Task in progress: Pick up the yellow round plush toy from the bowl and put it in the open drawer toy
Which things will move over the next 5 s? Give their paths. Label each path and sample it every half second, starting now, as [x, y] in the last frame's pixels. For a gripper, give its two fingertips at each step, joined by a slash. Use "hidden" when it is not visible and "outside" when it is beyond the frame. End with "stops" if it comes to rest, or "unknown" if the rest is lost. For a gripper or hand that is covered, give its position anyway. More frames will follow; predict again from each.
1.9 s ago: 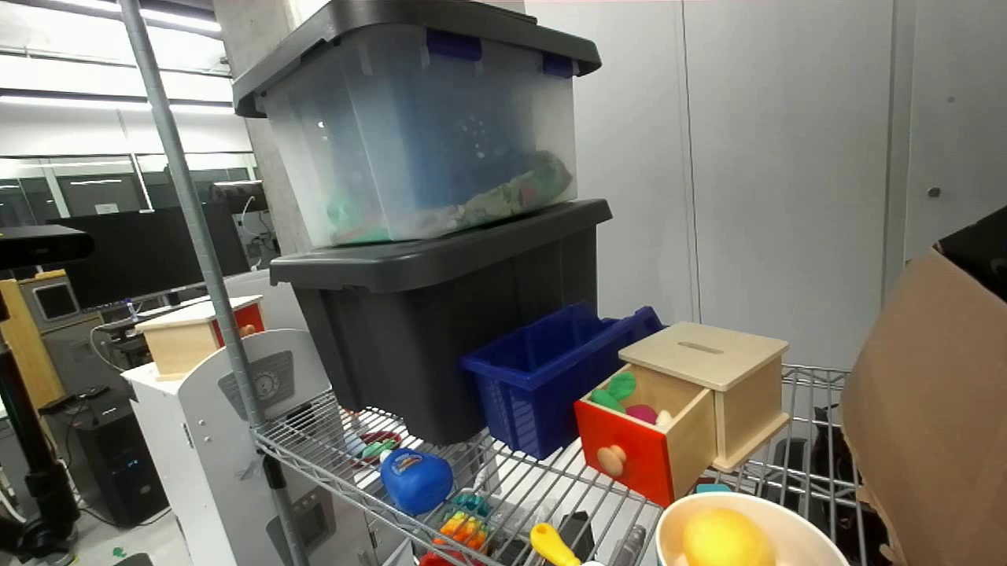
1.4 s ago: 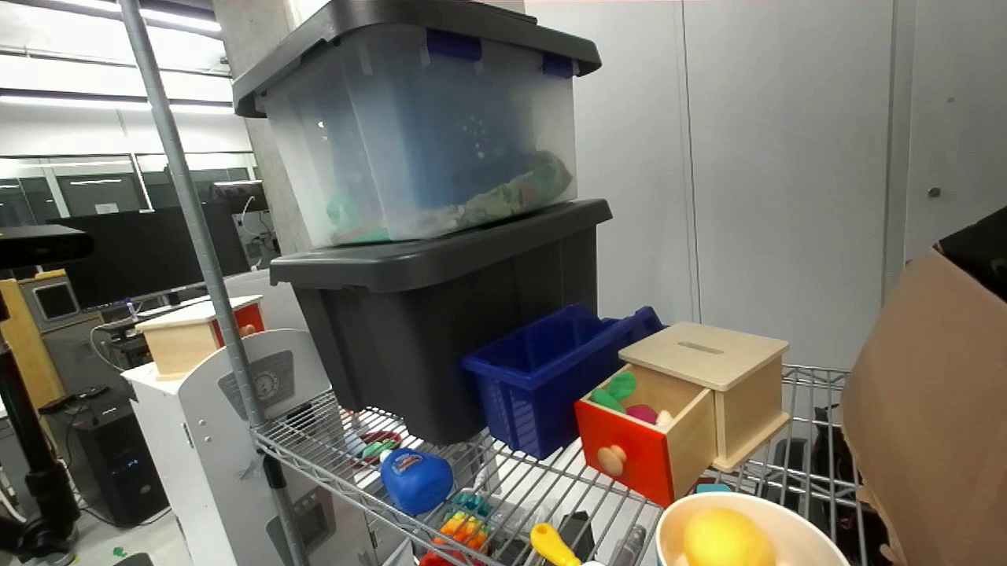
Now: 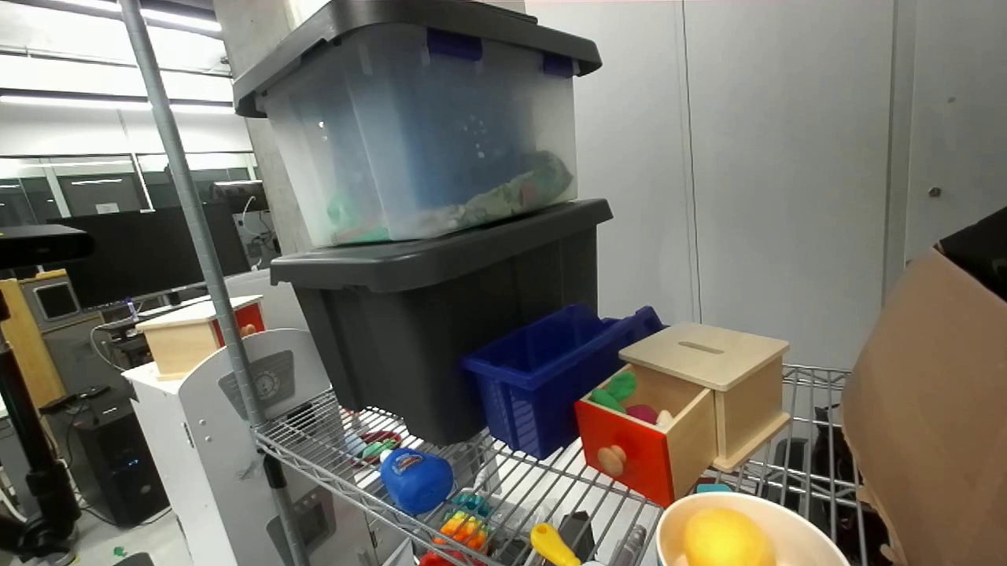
gripper: outside outside [121, 26]/[0, 99] [209, 94]/[55, 140] [207, 159]/[50, 184] [250, 198]/[103, 223] [343, 214]/[189, 243] [440, 224]/[276, 254] [468, 252]/[298, 265] [465, 263]/[297, 265] [465, 264]/[297, 265]

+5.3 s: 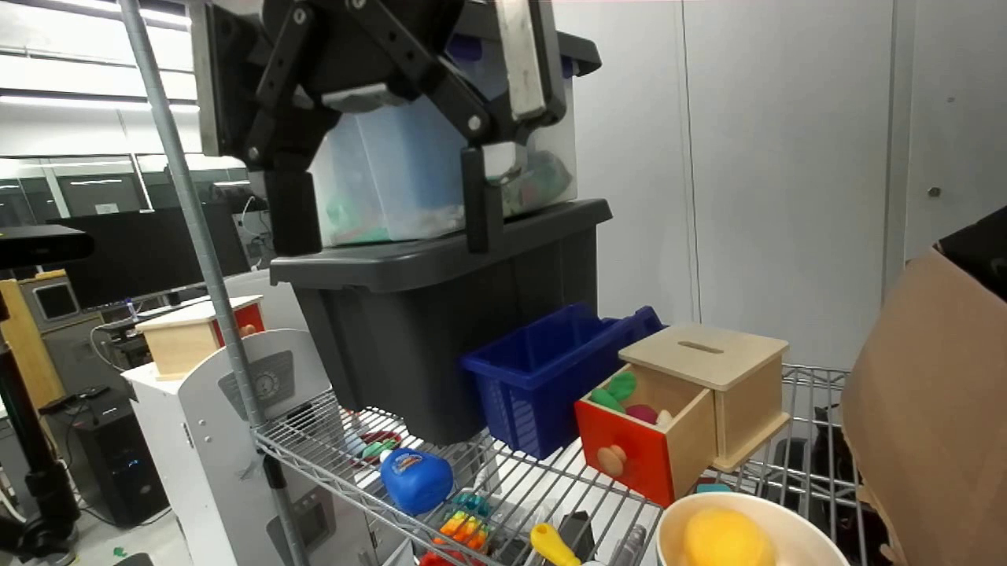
gripper: [482, 250]/[311, 254] [599, 170]/[416, 188] [645, 202]/[481, 214] [651, 275]/[491, 272] [662, 330]/[497, 315] [693, 367]/[520, 345] [768, 439]/[584, 410] [863, 494]/[658, 459] [863, 488]/[669, 458] [821, 491]/[647, 461] [816, 493]/[646, 465]

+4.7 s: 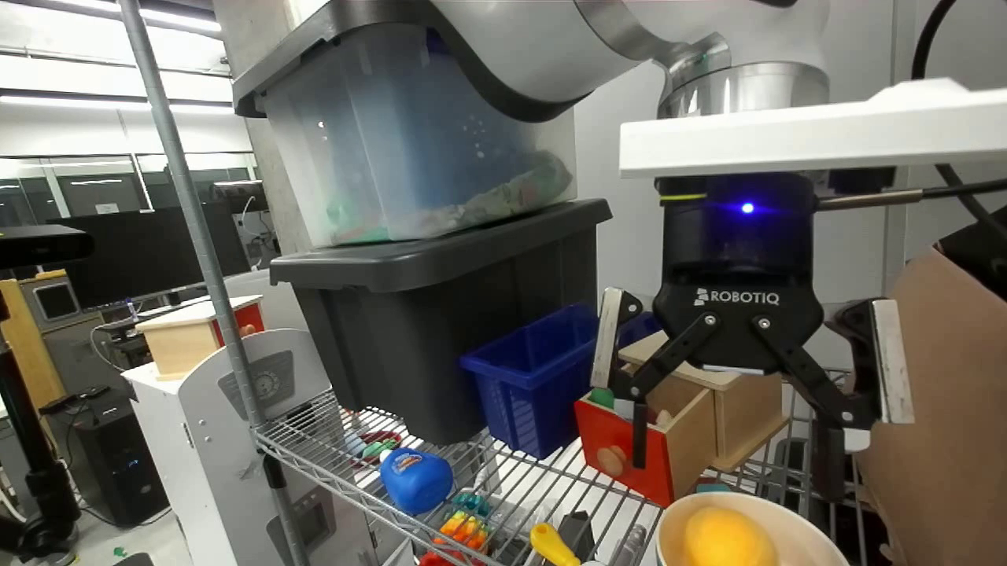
gripper: [817, 496]/[645, 466] [824, 484]/[655, 462] [826, 456]/[664, 445] [826, 456]/[664, 446] [826, 456]/[664, 446] [830, 465]/[667, 453] [824, 466]/[663, 454] [816, 476]/[660, 463] [805, 491]/[657, 477] [790, 520]/[647, 502] [799, 547]/[655, 526]

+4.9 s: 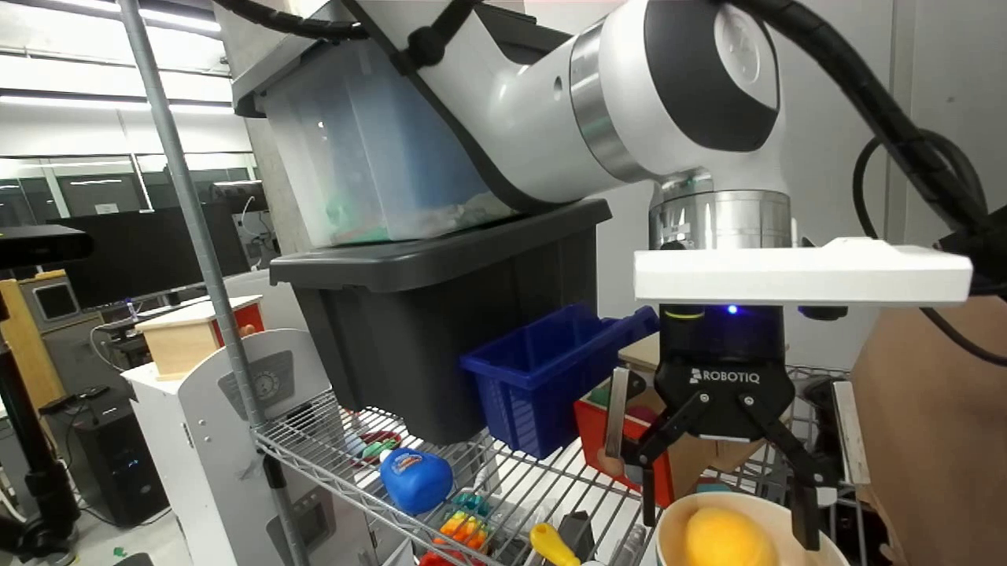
gripper: [795, 540]/[652, 520] [823, 564]/[678, 542] [836, 527]/[697, 512] [818, 517]/[689, 505] [791, 510]/[670, 499] [780, 515]/[661, 504] [768, 540]/[648, 526] [768, 552]/[646, 535] outside/[653, 551] outside/[665, 553] outside/[668, 548]

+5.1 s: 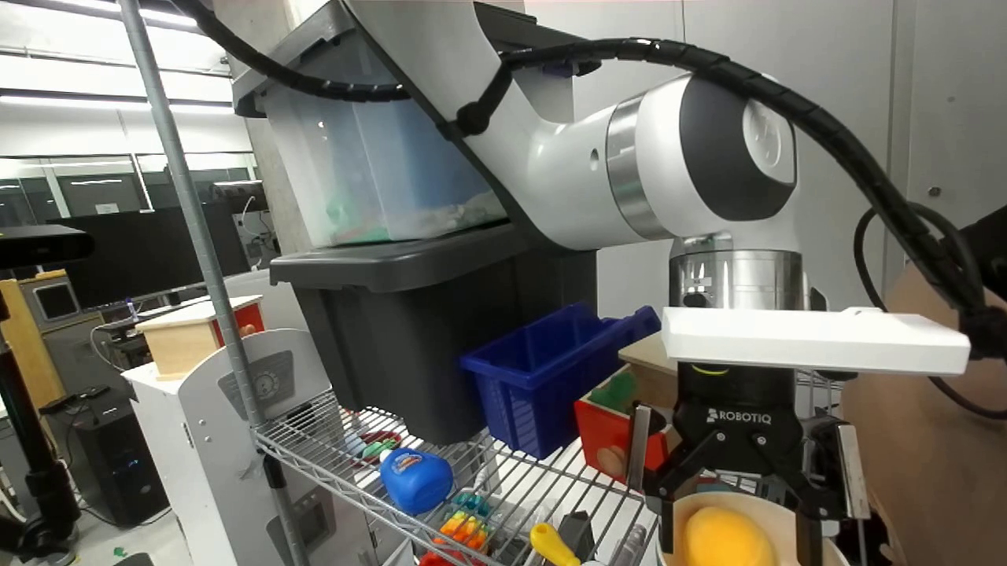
yellow round plush toy: [728, 544] [728, 544] [728, 544] [728, 544] [728, 544] [735, 544] [741, 544] [741, 542] [738, 538] [732, 516] [726, 494]
gripper: outside/[669, 547] [804, 557]/[673, 538] [807, 551]/[677, 533] [808, 550]/[679, 532] [810, 553]/[682, 536] [808, 555]/[689, 538] [773, 564]/[725, 557] [752, 558]/[748, 558] [748, 550]/[744, 549] [739, 532]/[735, 532] [731, 511]/[727, 511]

